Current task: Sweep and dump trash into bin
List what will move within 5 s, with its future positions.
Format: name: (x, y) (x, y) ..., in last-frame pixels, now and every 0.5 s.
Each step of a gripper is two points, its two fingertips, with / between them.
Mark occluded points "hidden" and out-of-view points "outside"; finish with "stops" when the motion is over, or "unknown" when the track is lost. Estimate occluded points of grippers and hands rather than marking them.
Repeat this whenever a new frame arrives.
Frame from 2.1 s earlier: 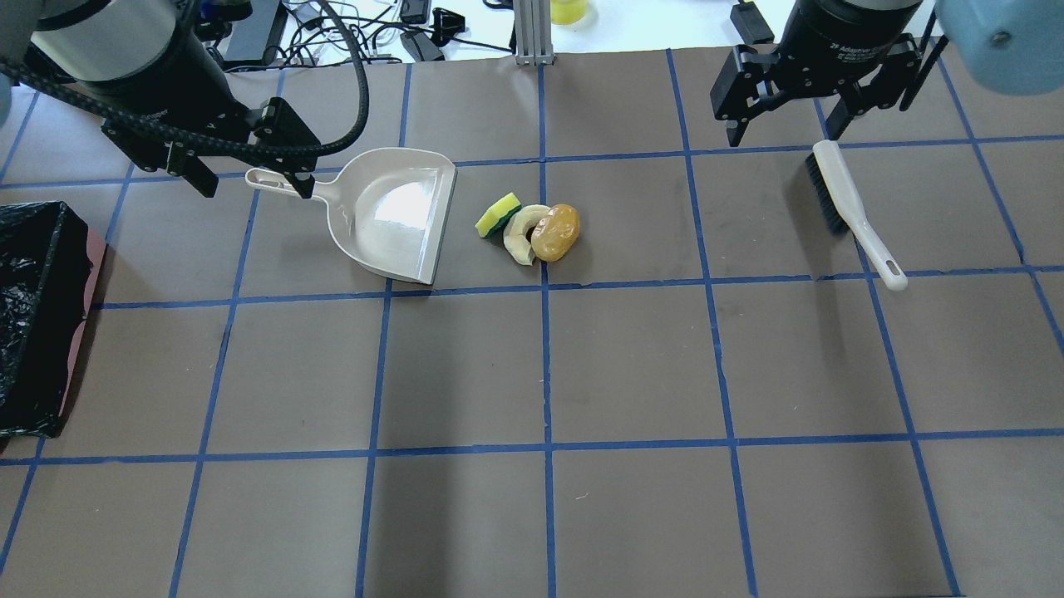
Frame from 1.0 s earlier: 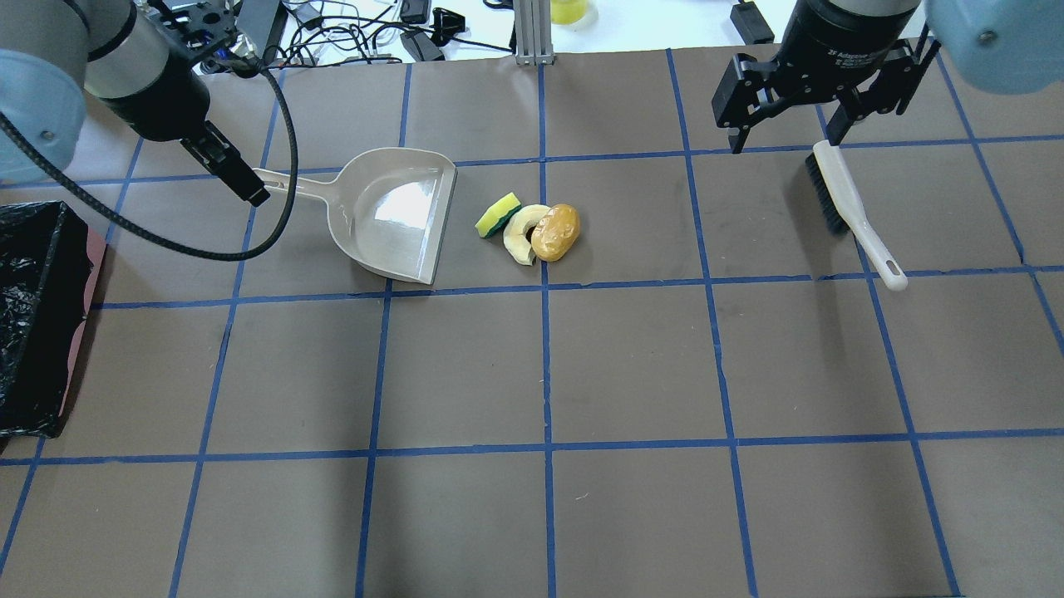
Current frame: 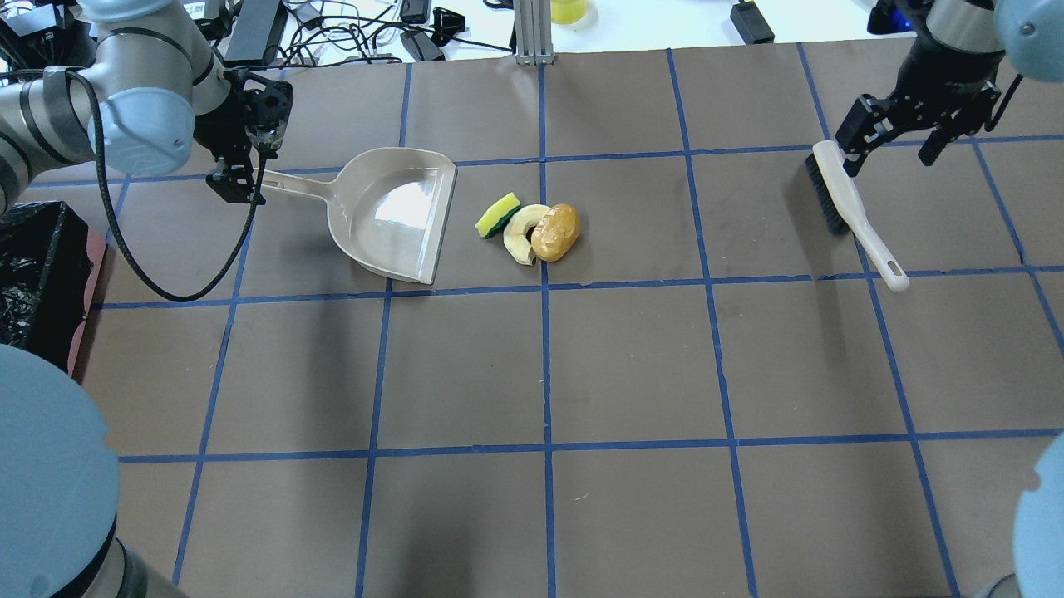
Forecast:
white brush with black bristles: (849, 208) (849, 208) (849, 208) (847, 208) (844, 209) (840, 209) (836, 204) (830, 198) (794, 203) (721, 224) (642, 251)
robot's left gripper: (271, 163)/(260, 204) (284, 169)/(274, 209) (293, 176)/(285, 214) (296, 183)/(290, 212) (298, 189)/(294, 205) (297, 188)/(293, 204) (300, 189)/(297, 205) stops
robot's right gripper: (850, 172)/(921, 162) (854, 243)/(912, 225) (852, 268)/(899, 251) (867, 276)/(893, 266) (869, 274)/(896, 264) (872, 271)/(893, 263) (877, 264)/(893, 259) (866, 258)/(884, 255) (813, 267)/(832, 266) (718, 285)/(737, 286) (617, 317)/(635, 322)

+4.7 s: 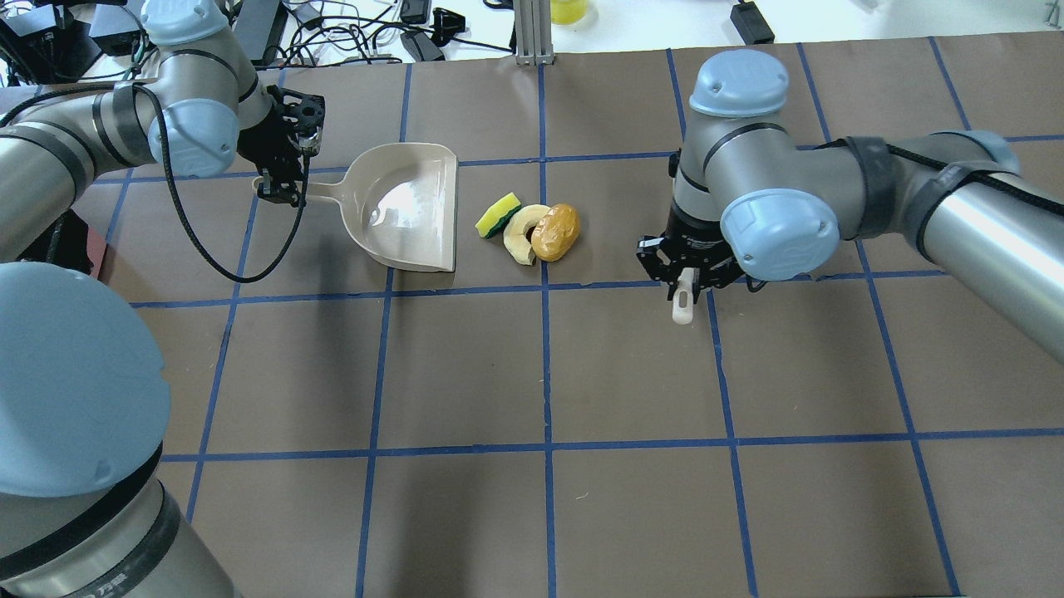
white brush with black bristles: (685, 234) (613, 263) (577, 261) (547, 256) (515, 239) (483, 222) (434, 218) (412, 218) (441, 224) (474, 211) (542, 179)
yellow-green sponge: (497, 214) (497, 214) (492, 213) (487, 211) (456, 210) (422, 210) (369, 218) stops
pale curved bread piece: (524, 233) (524, 233) (517, 231) (509, 229) (481, 219) (451, 209) (399, 215) (392, 216) (401, 218) (409, 216) (410, 211)
golden-brown potato: (555, 233) (555, 233) hidden hidden hidden hidden (412, 183) (390, 176) (408, 180) stops
robot's right gripper: (673, 297)/(692, 299) (591, 329)/(609, 335) (550, 335)/(568, 342) (528, 327)/(545, 332) (501, 300)/(518, 306) (466, 289)/(483, 293) (419, 283)/(437, 285) (398, 282)/(416, 284) (439, 292)/(457, 292) (464, 287)/(481, 287) (535, 248)/(553, 249)

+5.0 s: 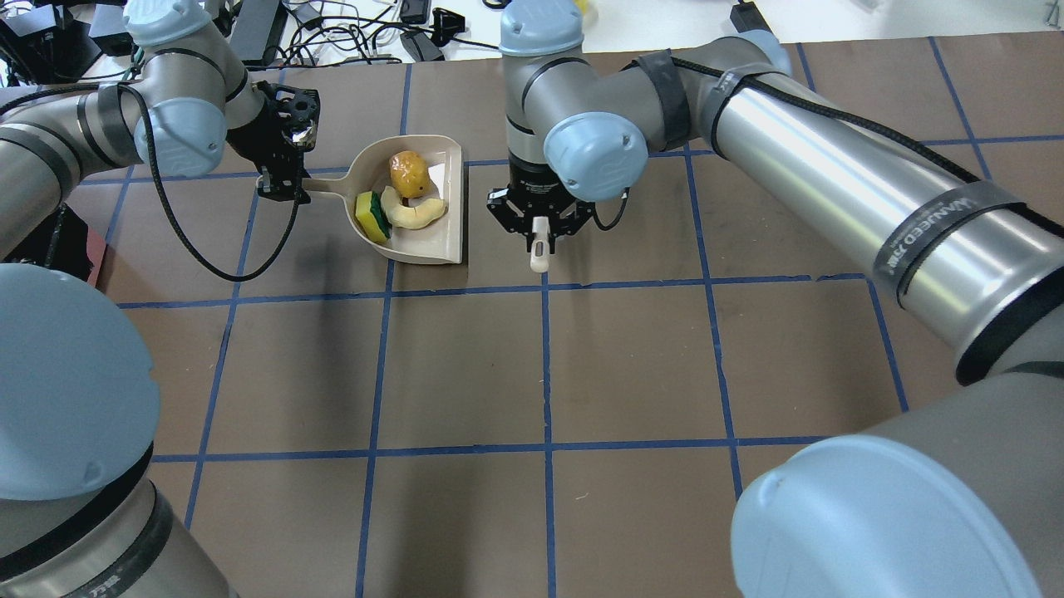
beige dustpan: (394, 196) (336, 185) (256, 180) (126, 205) (38, 234) (21, 247) (5, 260) hidden hidden hidden hidden
white brush with black bristles: (537, 179) (660, 174) (772, 171) (832, 177) (851, 187) (855, 195) (859, 202) (858, 205) stops
yellow-green sponge: (372, 216) (311, 207) (229, 206) (93, 231) (3, 252) hidden hidden hidden hidden hidden hidden
pale curved bread piece: (412, 211) (353, 201) (275, 198) (137, 225) (43, 249) hidden hidden hidden hidden (3, 364) (3, 366)
golden-brown potato: (409, 173) (351, 162) (272, 157) (139, 175) (51, 193) hidden hidden hidden hidden (9, 291) (14, 312)
robot's left gripper: (308, 188)/(306, 204) (261, 178)/(259, 194) (163, 177)/(159, 194) (9, 195)/(1, 214) outside outside outside outside outside outside outside
robot's right gripper: (531, 249)/(549, 250) (650, 225)/(668, 226) (783, 232)/(801, 233) (851, 237)/(869, 237) (865, 250)/(882, 251) (867, 265)/(884, 265) stops

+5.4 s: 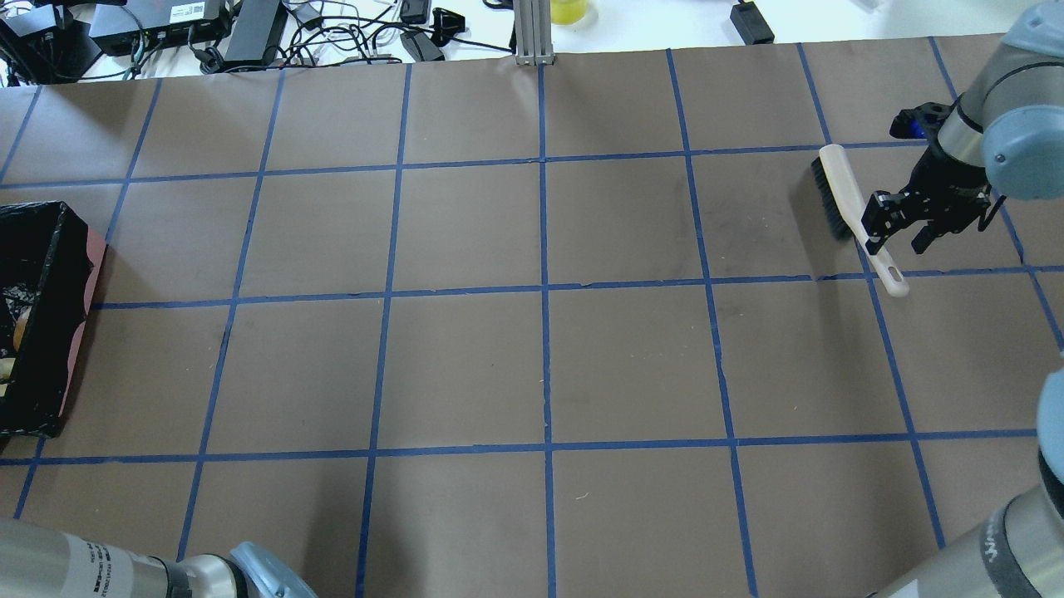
beige dustpan: hidden hidden hidden hidden hidden hidden (6, 276) (76, 224) (207, 203) (298, 202) (366, 205)
robot's left gripper: outside outside outside outside outside outside outside outside (95, 168)/(88, 191) (203, 188)/(200, 208) (271, 195)/(269, 213)
robot's right gripper: (876, 250)/(909, 249) (911, 198)/(984, 194) (970, 154)/(1060, 148) (885, 117)/(981, 118) (786, 120)/(881, 121) (774, 137)/(868, 138) stops

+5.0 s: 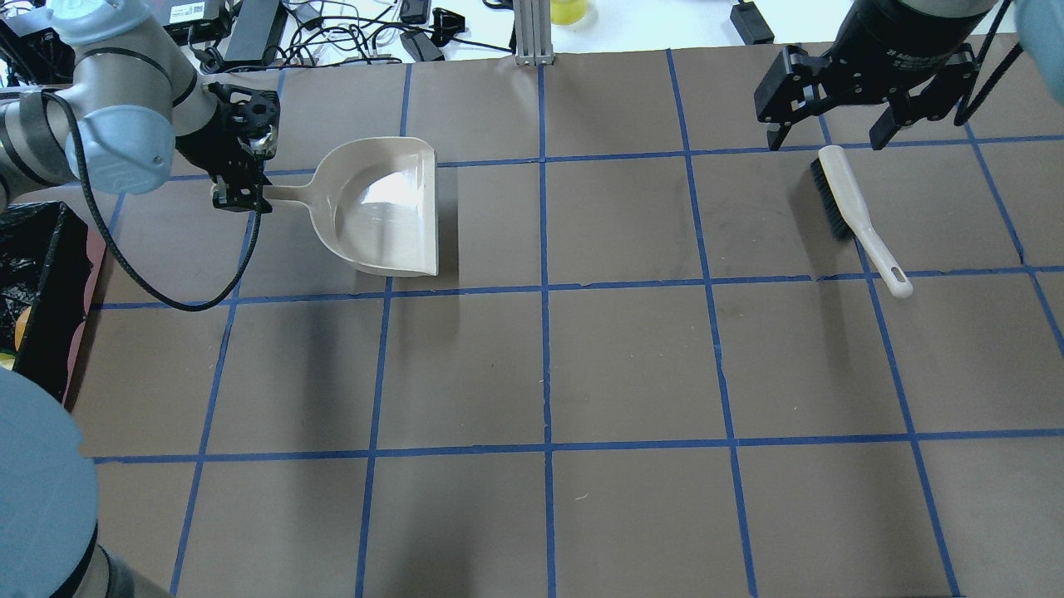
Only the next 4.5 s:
robot's left gripper: (269, 195)/(268, 213) (273, 194)/(271, 212) (277, 195)/(274, 212) (278, 197)/(275, 215) (280, 179)/(278, 212) (303, 126)/(309, 163) (290, 113)/(319, 155) (249, 126)/(306, 156) (222, 117)/(301, 131) (214, 126)/(298, 135)

